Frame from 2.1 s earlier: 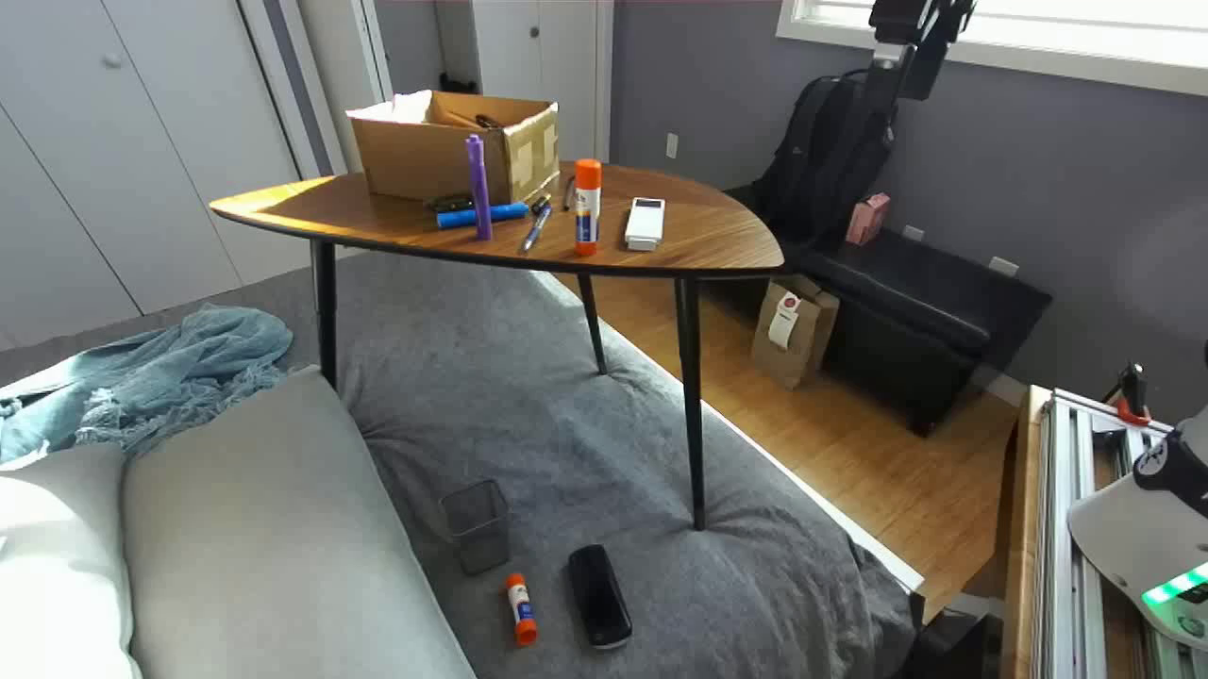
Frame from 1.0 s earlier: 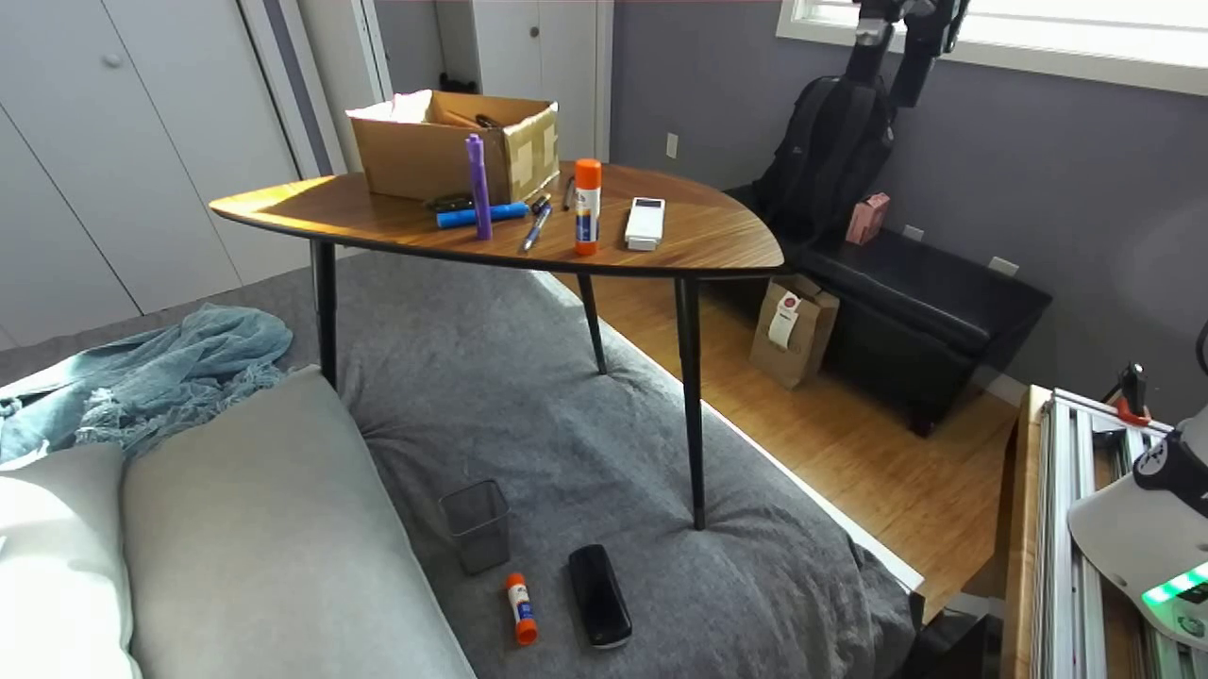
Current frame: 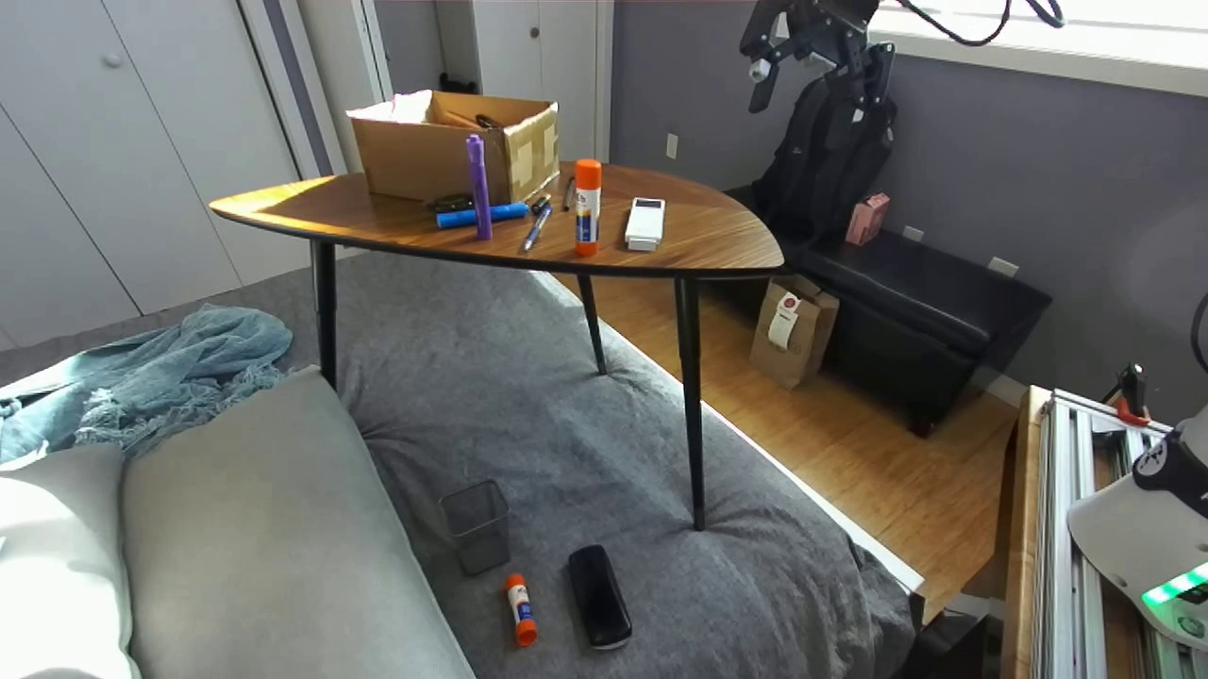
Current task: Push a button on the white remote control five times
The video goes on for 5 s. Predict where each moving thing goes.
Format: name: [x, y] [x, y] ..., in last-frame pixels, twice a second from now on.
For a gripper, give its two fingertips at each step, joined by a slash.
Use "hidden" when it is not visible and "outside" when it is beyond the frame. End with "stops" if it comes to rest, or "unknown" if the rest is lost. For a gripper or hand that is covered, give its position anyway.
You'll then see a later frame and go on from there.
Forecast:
gripper: [833, 147]/[763, 116] [832, 144]/[761, 113] [791, 154]/[733, 138] [715, 159]/[698, 156] [663, 182]/[662, 182] [654, 196]/[653, 196] [652, 208]/[652, 208] [651, 211]/[651, 211] [651, 218]/[651, 218] stops

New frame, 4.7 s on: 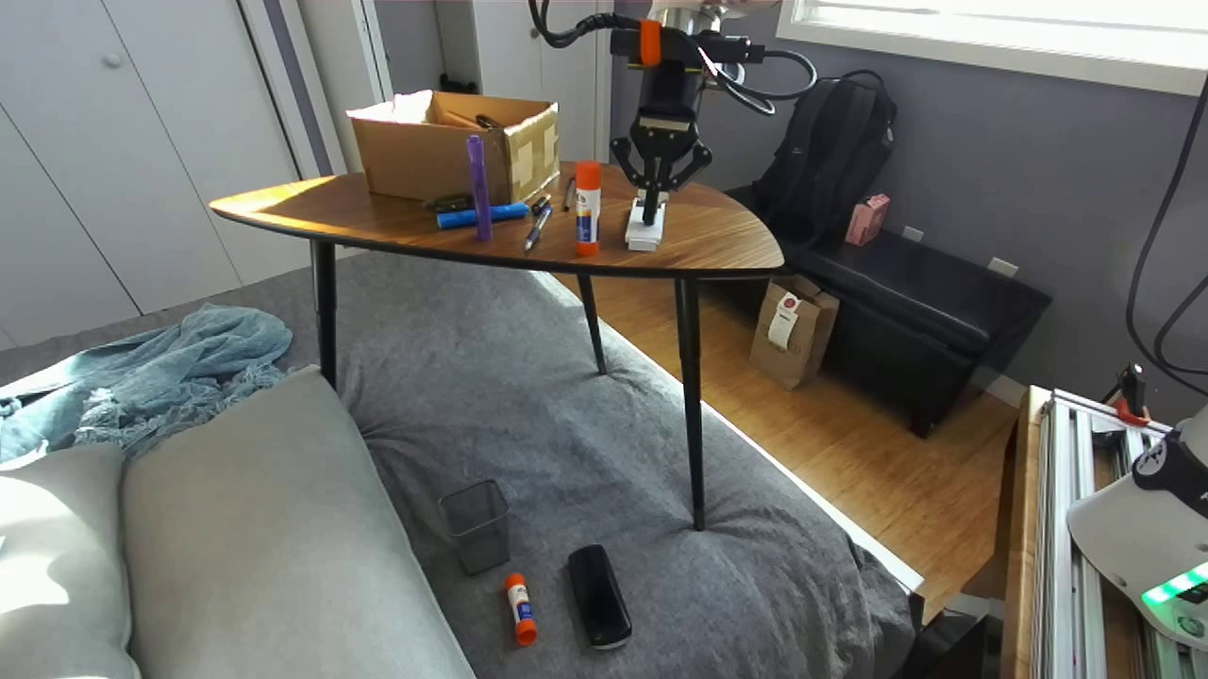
gripper: [650, 224]/[650, 223] [650, 224]/[650, 224] [646, 209]/[645, 209] [645, 201]/[645, 200] [645, 207]/[645, 207] [646, 216]/[645, 216] [647, 222]/[646, 222] [649, 225]/[648, 225] [649, 220]/[648, 220] [651, 195]/[650, 195] [657, 189]/[656, 189]

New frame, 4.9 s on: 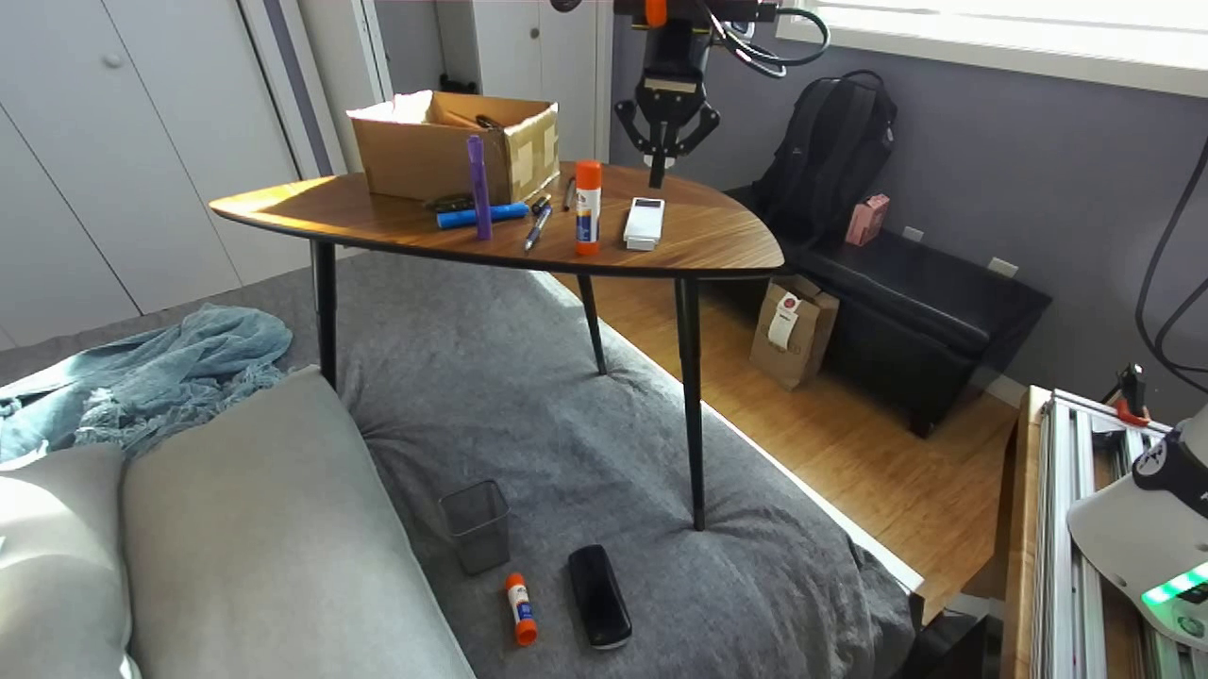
gripper: [656, 189]/[656, 189] [657, 190]/[656, 189] [649, 198]/[648, 198] [649, 220]/[648, 220] [648, 225]/[647, 225] [650, 223]/[650, 223] [652, 222]/[652, 222] [651, 225]/[651, 225] [652, 222]/[652, 222] [657, 207]/[656, 207] [654, 202]/[653, 202]

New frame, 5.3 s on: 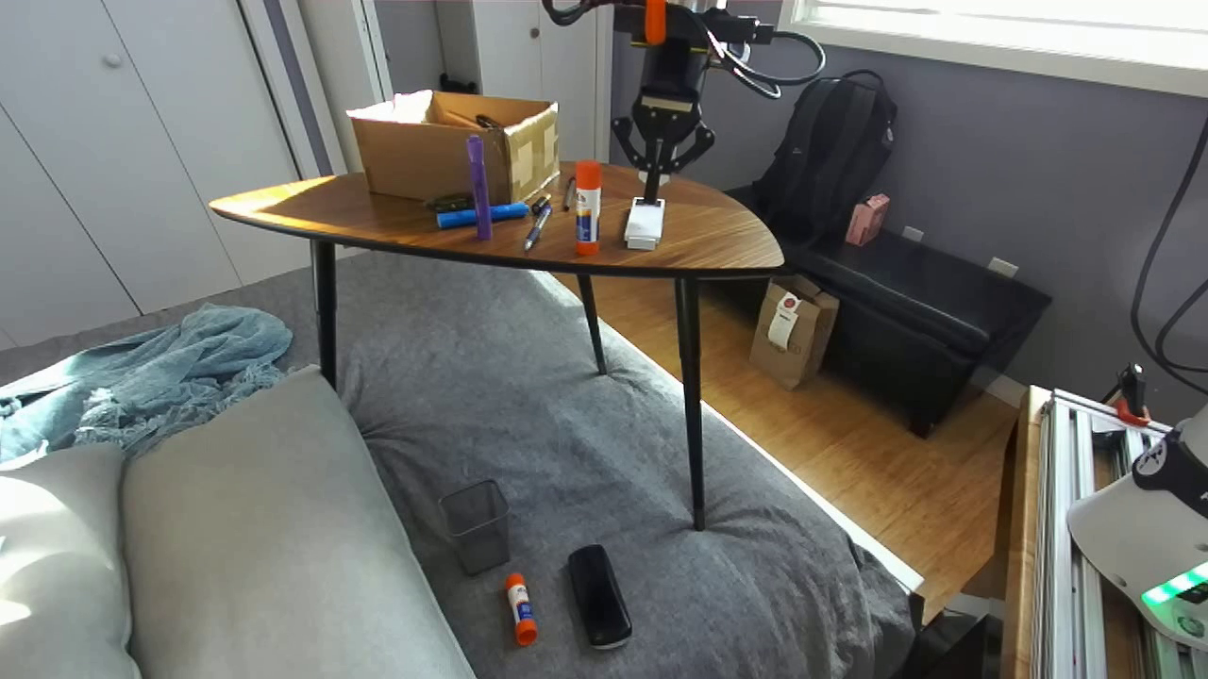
gripper: [651, 206]/[650, 206] [651, 219]/[651, 218] [652, 223]/[652, 223] [651, 198]/[651, 198] [651, 180]/[651, 180] [651, 195]/[651, 194] [649, 208]/[648, 208] [647, 215]/[647, 215] [647, 220]/[646, 220] [645, 210]/[644, 210] [667, 165]/[648, 162]

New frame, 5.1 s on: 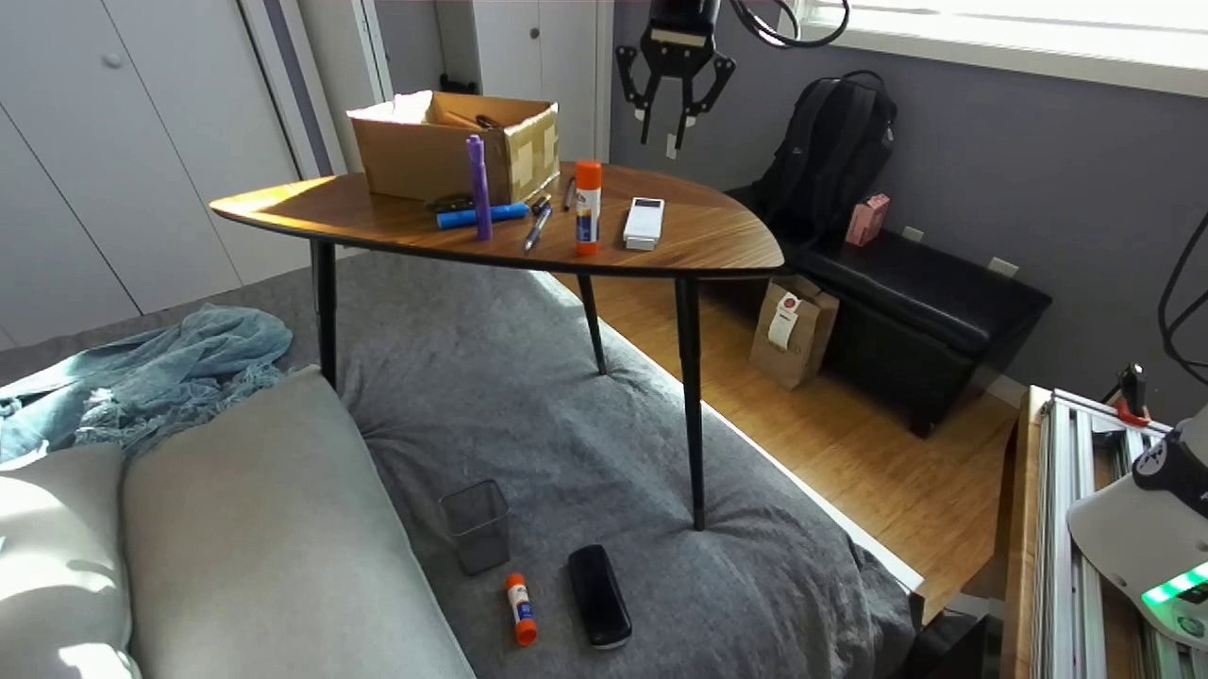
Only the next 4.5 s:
gripper: [675, 148]/[646, 144] [701, 90]/[634, 83] [720, 87]/[642, 87] [730, 78]/[653, 81] stops

